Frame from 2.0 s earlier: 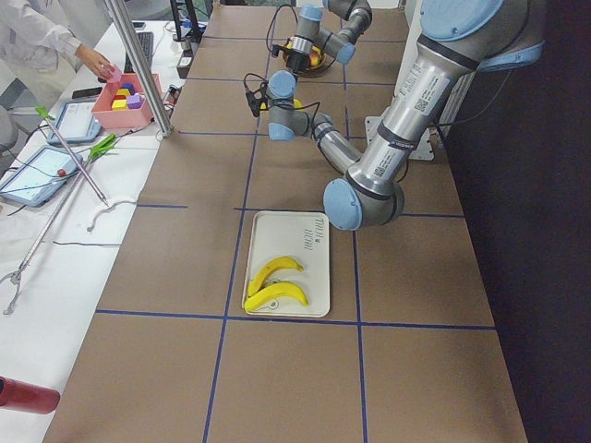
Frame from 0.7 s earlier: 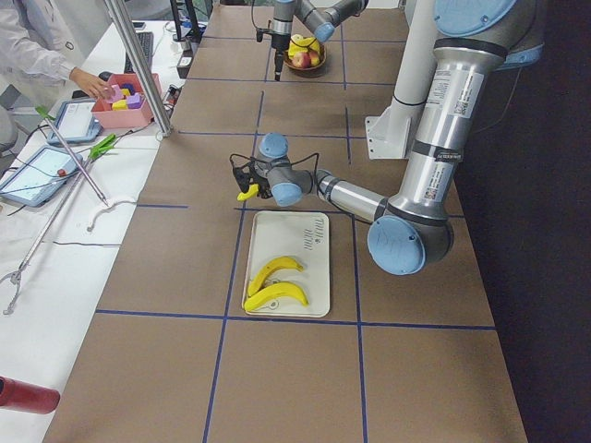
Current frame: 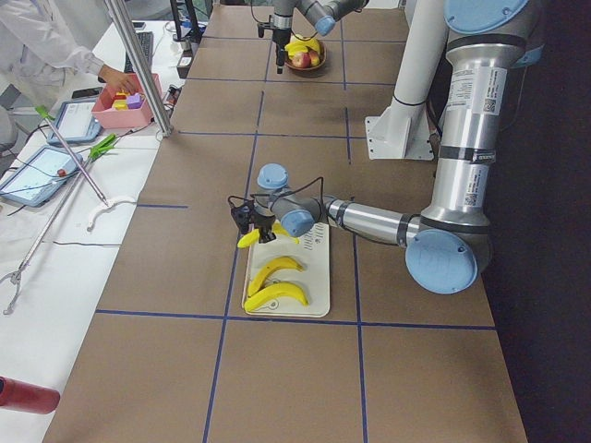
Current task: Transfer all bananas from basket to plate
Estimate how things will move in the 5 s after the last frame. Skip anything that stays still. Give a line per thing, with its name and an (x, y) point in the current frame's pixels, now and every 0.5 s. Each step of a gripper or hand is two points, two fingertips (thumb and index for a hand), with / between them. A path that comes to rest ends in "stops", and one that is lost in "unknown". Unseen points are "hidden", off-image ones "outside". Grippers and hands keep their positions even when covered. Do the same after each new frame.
yellow banana: (269, 235) (272, 244) (276, 252) (278, 257) stops
hand on the left: (128, 85)/(133, 93) outside outside outside outside outside outside outside outside outside (35, 11)/(32, 18)
robot's left gripper: (264, 252)/(260, 244) (271, 261)/(261, 242) (264, 233)/(255, 210) (259, 213)/(250, 189) stops
robot's right gripper: (279, 74)/(277, 65) (279, 71)/(278, 63) (288, 58)/(284, 49) (302, 41)/(296, 31) (303, 36)/(300, 28) (302, 41)/(301, 35) (305, 43)/(303, 38) (304, 45)/(303, 39) stops

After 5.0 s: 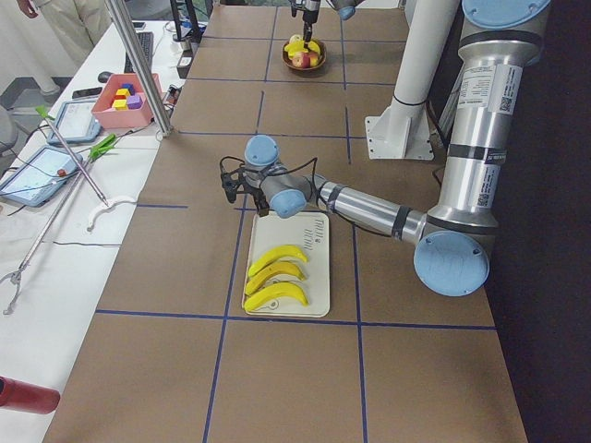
yellow banana: (304, 46) (303, 46) (302, 42) (302, 37) (299, 41) (293, 61) (286, 81) hidden hidden hidden hidden
hand on the left: (35, 11)/(32, 18) (36, 8)/(32, 14) (37, 6)/(33, 12) (37, 5)/(34, 10) (36, 9)/(33, 14) (31, 24)/(27, 29) (25, 39)/(21, 45) outside outside outside outside
hand on the right: outside outside outside outside outside outside (51, 9)/(57, 13) (52, 17)/(58, 20) (53, 30)/(59, 33) (57, 39)/(62, 43) (64, 40)/(69, 45)
robot's left gripper: (259, 212)/(251, 188) (259, 212)/(251, 189) (260, 212)/(252, 189) (261, 212)/(252, 189) (260, 205)/(251, 182) (256, 182)/(246, 159) (256, 151)/(245, 128) (263, 126)/(254, 103) (268, 121)/(263, 98) (265, 120)/(260, 99) (271, 119)/(266, 103)
robot's right gripper: (305, 48)/(304, 43) (305, 48)/(304, 45) (305, 45)/(305, 42) (307, 38)/(306, 35) (299, 40)/(297, 36) (288, 64)/(286, 60) (281, 87)/(280, 83) (276, 106)/(275, 102) (281, 111)/(278, 107) stops

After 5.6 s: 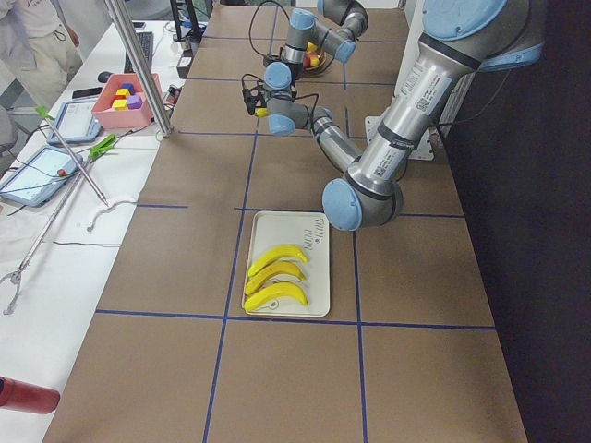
yellow banana: (277, 113) (275, 138) (272, 164) (270, 189) (275, 218) (279, 241) (280, 244) hidden hidden hidden hidden
hand on the left: outside outside outside outside outside (66, 18)/(70, 24) (74, 35)/(78, 43) (69, 22)/(74, 29) (65, 9)/(69, 15) (60, 3)/(65, 9) (55, 3)/(61, 9)
hand on the right: (73, 42)/(77, 47) (76, 46)/(81, 51) (80, 51)/(84, 55) (83, 55)/(88, 60) (71, 31)/(77, 35) (63, 16)/(69, 19) (71, 34)/(76, 38) (66, 21)/(71, 25) (61, 8)/(67, 11) (56, 2)/(62, 5) (51, 2)/(57, 5)
robot's left gripper: (270, 115)/(268, 108) (269, 117)/(267, 110) (260, 143)/(257, 136) (256, 193)/(252, 186) (266, 234)/(262, 227) (265, 249)/(259, 234) (250, 264)/(247, 238) (239, 295)/(246, 266) (245, 319)/(255, 286) stops
robot's right gripper: (282, 112)/(279, 108) (286, 107)/(279, 98) (285, 90)/(279, 82) (279, 79)/(275, 69) (277, 73)/(273, 63) (276, 71)/(272, 61) (272, 59)/(267, 49) (274, 34)/(267, 25) (287, 16)/(280, 7) (300, 6)/outside (301, 6)/outside

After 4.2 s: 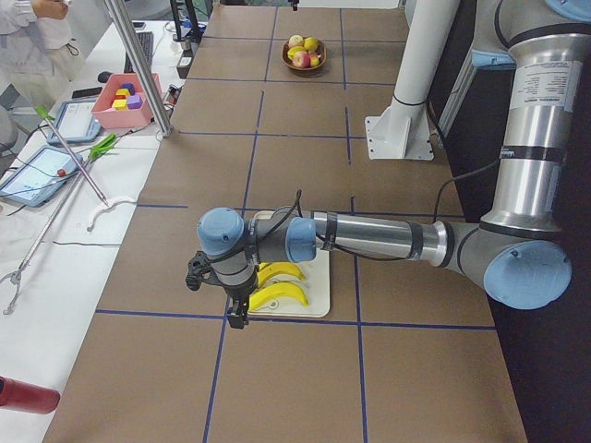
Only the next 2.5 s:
hand on the left: (63, 4)/(67, 9) (58, 3)/(63, 9) (53, 2)/(59, 9) (48, 2)/(55, 8) (89, 38)/(93, 47) (133, 77)/(136, 89)
hand on the right: (59, 3)/(65, 6) (54, 2)/(60, 5) (49, 2)/(55, 5) (44, 1)/(50, 5) outside outside
robot's right gripper: (294, 11)/(289, 2) (301, 6)/outside stops

